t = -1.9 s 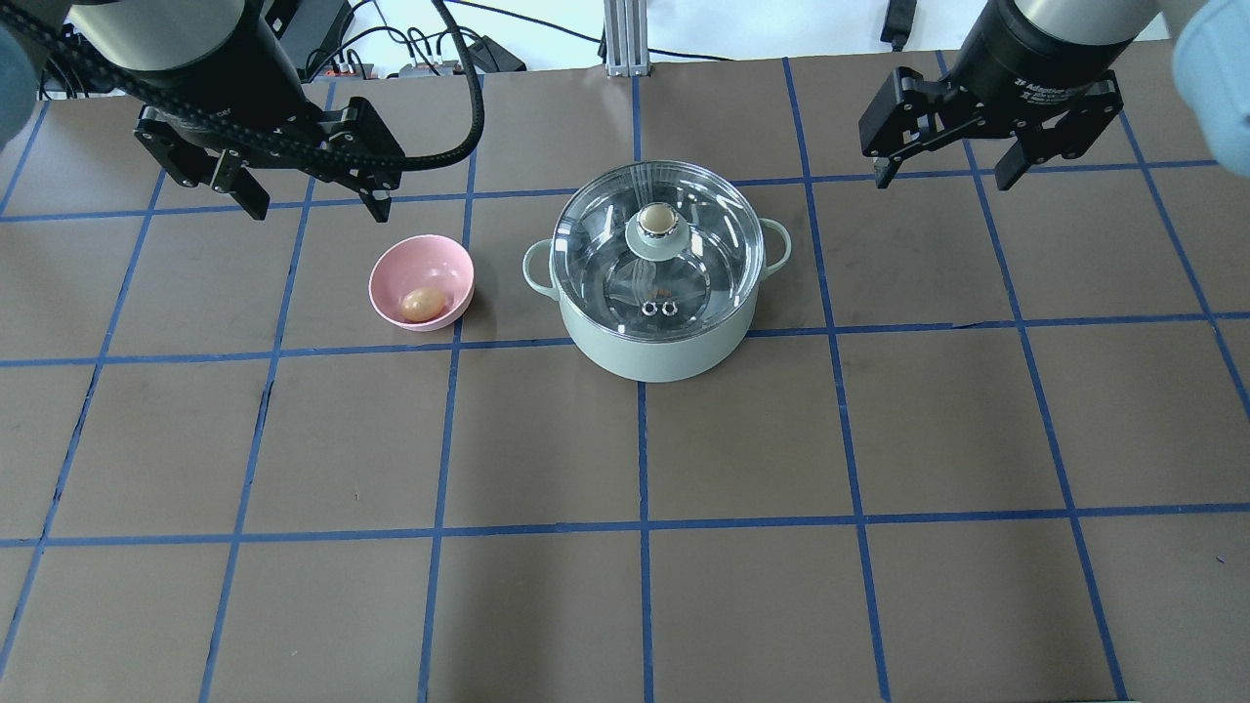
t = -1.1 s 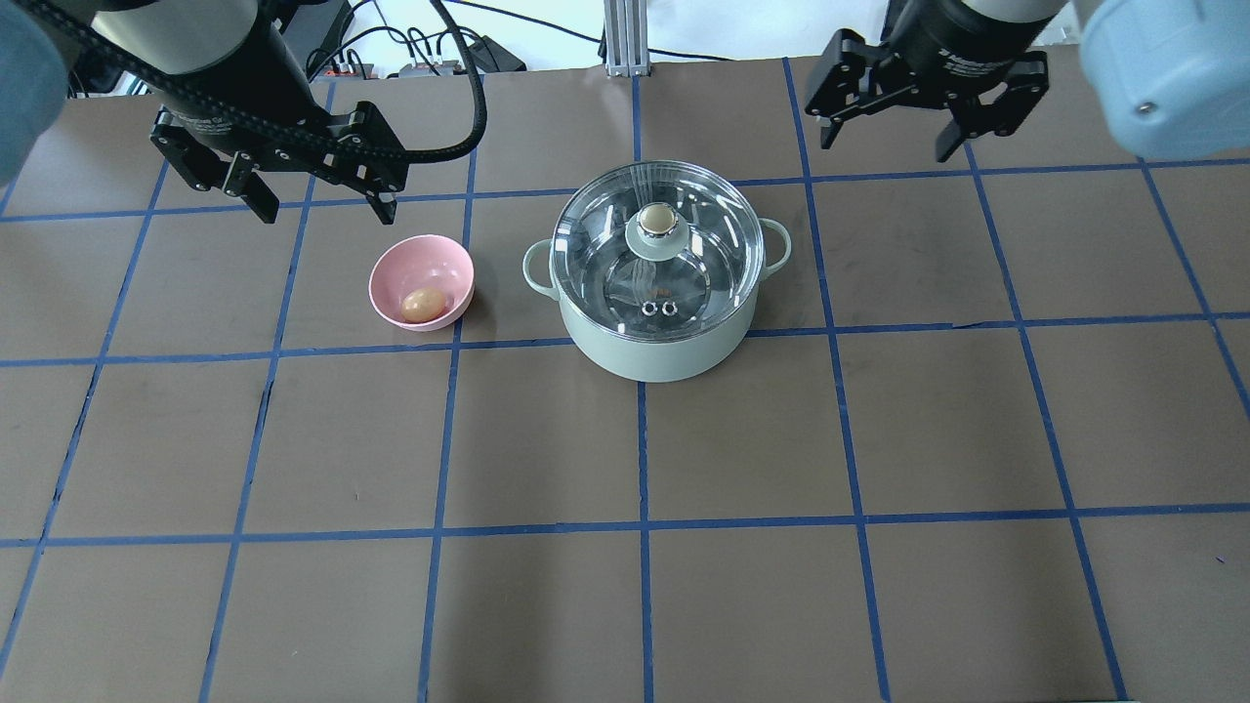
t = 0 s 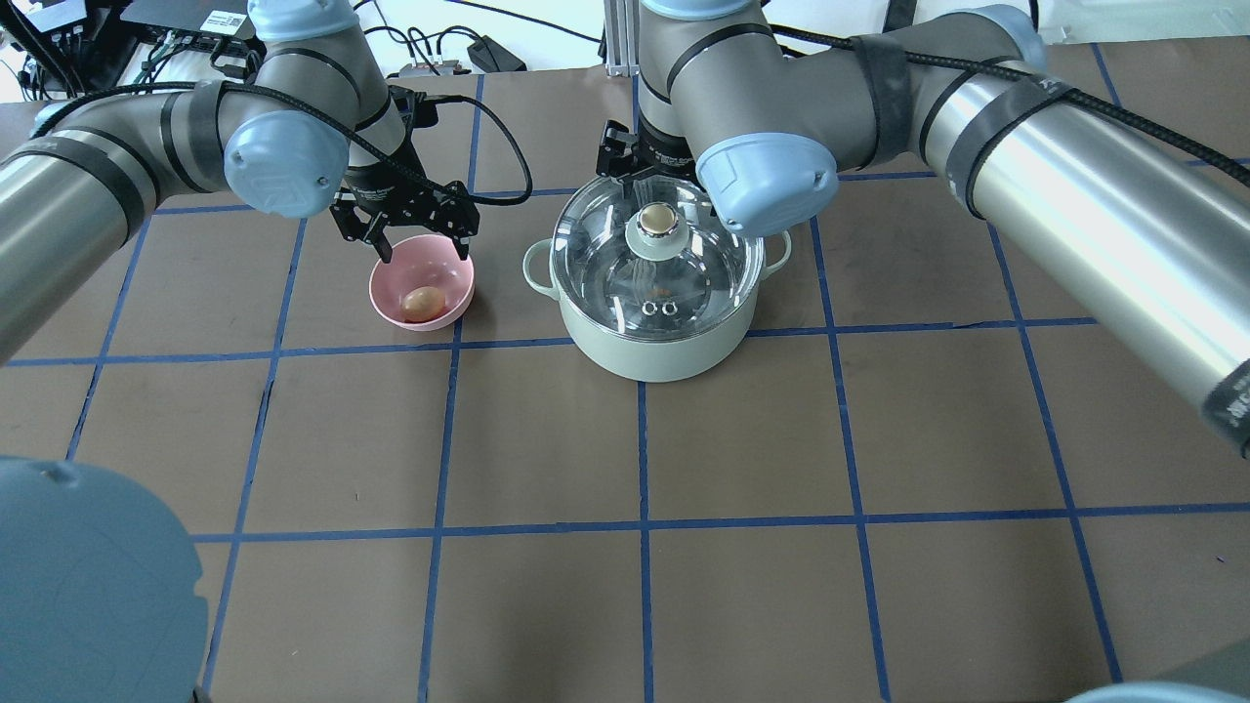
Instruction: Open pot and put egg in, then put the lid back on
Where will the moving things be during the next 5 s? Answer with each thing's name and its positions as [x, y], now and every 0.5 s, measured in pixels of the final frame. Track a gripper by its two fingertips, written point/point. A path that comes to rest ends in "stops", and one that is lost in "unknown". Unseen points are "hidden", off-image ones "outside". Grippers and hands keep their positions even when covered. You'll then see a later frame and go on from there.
glass pot lid: [656, 250] [656, 250] [668, 240] [679, 230] [731, 213] [883, 191] [1005, 181] [1089, 187] [1143, 194] [1149, 201] [1155, 207]
brown egg: [424, 305] [424, 305] [424, 305] [424, 305] [429, 303] [425, 286] [434, 257] [562, 252] [657, 261] [664, 272] [671, 281]
robot's left gripper: [393, 256]/[462, 252] [382, 274]/[449, 268] [388, 281]/[453, 275] [396, 290]/[459, 284] [415, 304]/[464, 299] [420, 292]/[452, 289] [437, 246]/[472, 239] [586, 229]/[622, 222] [658, 266]/[694, 263] [657, 280]/[691, 278] [638, 264]/[703, 259]
robot's right gripper: [628, 188]/[706, 205] [613, 215]/[690, 229] [631, 229]/[674, 235] [634, 215]/[677, 221] [731, 177]/[778, 182] [887, 157]/[937, 159] [1005, 153]/[1059, 152] [1080, 161]/[1132, 156] [1130, 173]/[1181, 167] stops

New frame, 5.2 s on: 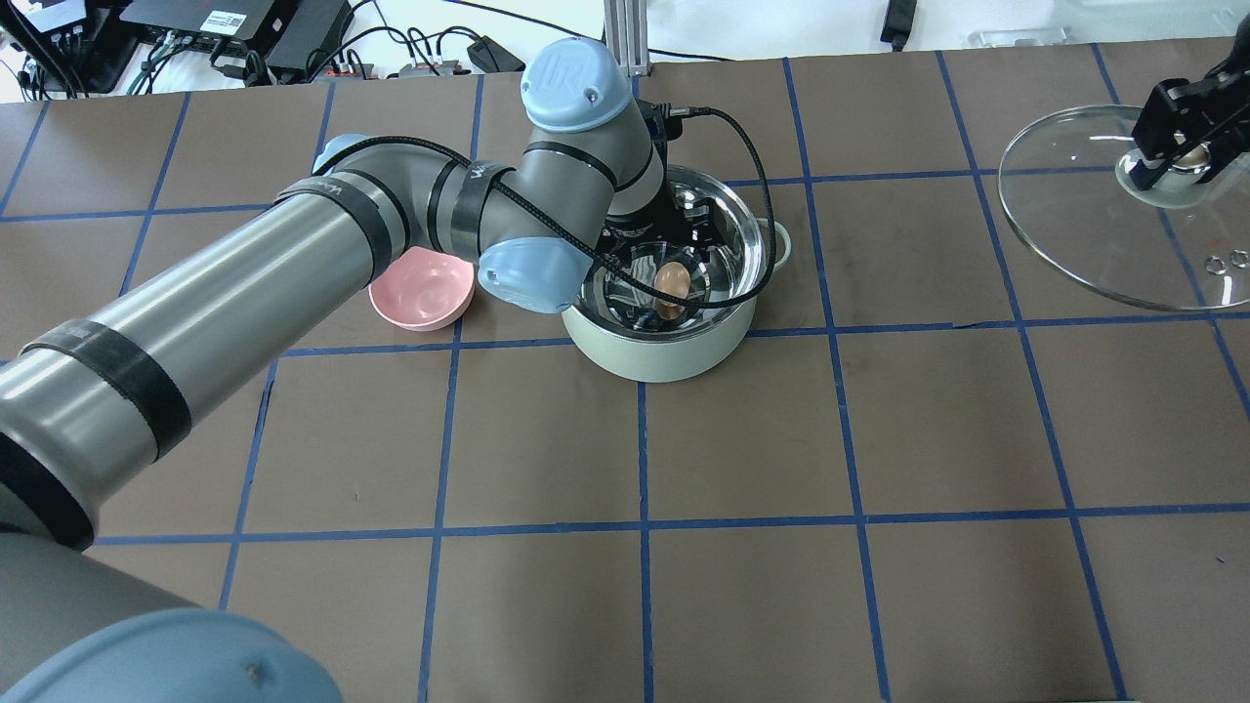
glass pot lid: [1156, 207] [1162, 205] [1164, 199] [1127, 195] [991, 184] [787, 176] [678, 202] [658, 223] [658, 235] stops
brown egg: [672, 281] [682, 287] [693, 285] [715, 288] stops
robot's left gripper: [633, 257]/[704, 251] [611, 251]/[690, 245] [479, 251]/[571, 239] [314, 255]/[419, 231] [288, 236]/[394, 215] [291, 216]/[397, 201] [290, 216]/[398, 201] [319, 207]/[428, 197] [323, 205]/[431, 195] [306, 197]/[414, 192] [288, 196]/[397, 193]
robot's right gripper: [1134, 181]/[1186, 176] [1139, 179]/[1192, 173] [1137, 170]/[1192, 166] [1119, 168]/[1174, 166] [957, 149]/[1011, 152] [760, 144]/[808, 150] [656, 170]/[701, 179] [637, 192]/[680, 203] [637, 202]/[679, 212] stops

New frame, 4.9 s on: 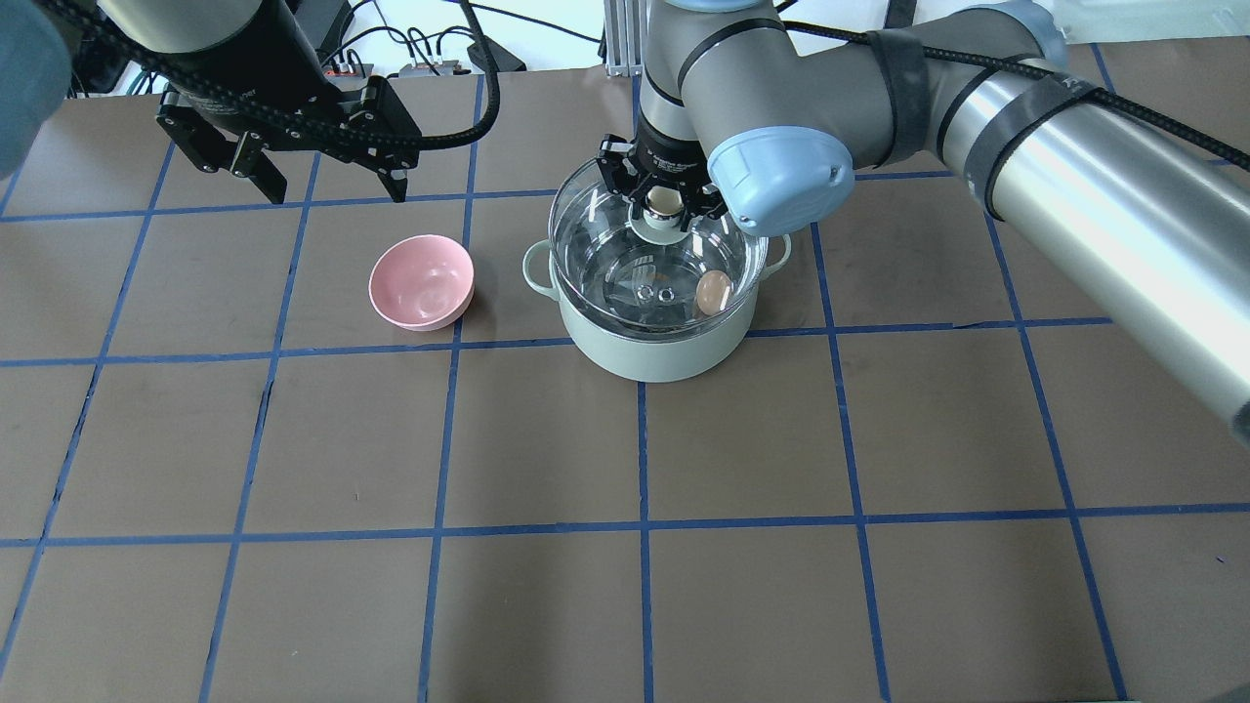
robot's right gripper: [636, 208]/[678, 219] [626, 211]/[667, 223] [624, 216]/[665, 229] [629, 220]/[669, 232] [630, 224]/[670, 236] [631, 223]/[672, 235] [627, 220]/[677, 236] [636, 199]/[694, 218] [728, 184]/[798, 198] [838, 183]/[929, 189] [856, 182]/[958, 183]

